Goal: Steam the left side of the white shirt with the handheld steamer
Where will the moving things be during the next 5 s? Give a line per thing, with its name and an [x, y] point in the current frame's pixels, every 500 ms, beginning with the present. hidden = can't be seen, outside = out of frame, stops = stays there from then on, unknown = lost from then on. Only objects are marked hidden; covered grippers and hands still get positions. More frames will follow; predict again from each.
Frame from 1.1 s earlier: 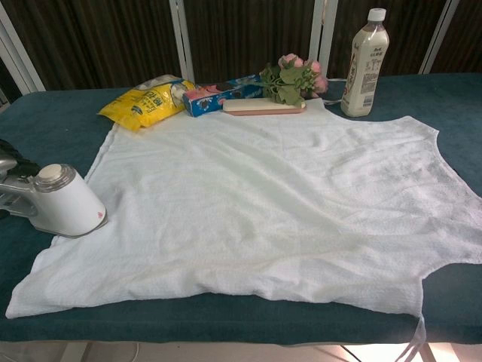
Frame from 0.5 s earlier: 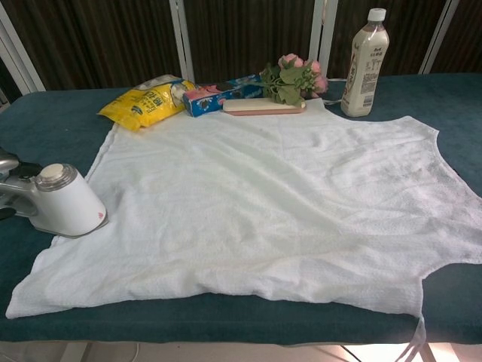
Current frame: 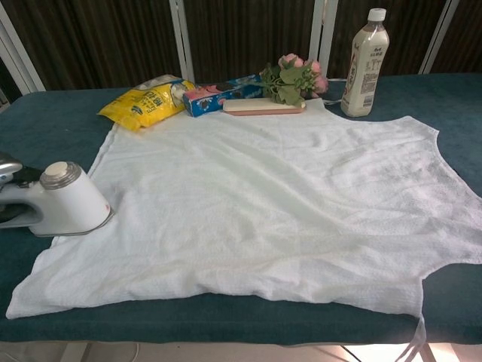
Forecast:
white handheld steamer: [53, 200] [47, 216] [60, 170] [123, 128] [179, 151] [156, 146] [127, 136] [158, 158] [158, 166] [141, 160] [133, 151]
robot's left hand: [10, 231] [16, 208] [28, 172] [97, 136] [161, 150] [143, 145] [112, 136] [146, 156] [153, 182] [128, 164] [107, 149]

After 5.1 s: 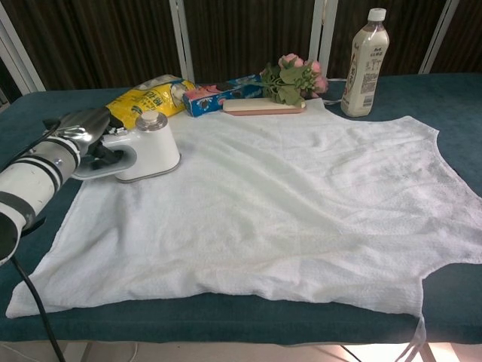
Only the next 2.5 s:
white handheld steamer: [132, 149] [133, 192] [107, 184] [105, 152] [78, 151] [67, 156]
robot's left hand: [115, 152] [120, 192] [82, 205] [103, 150] [51, 160] [67, 167]

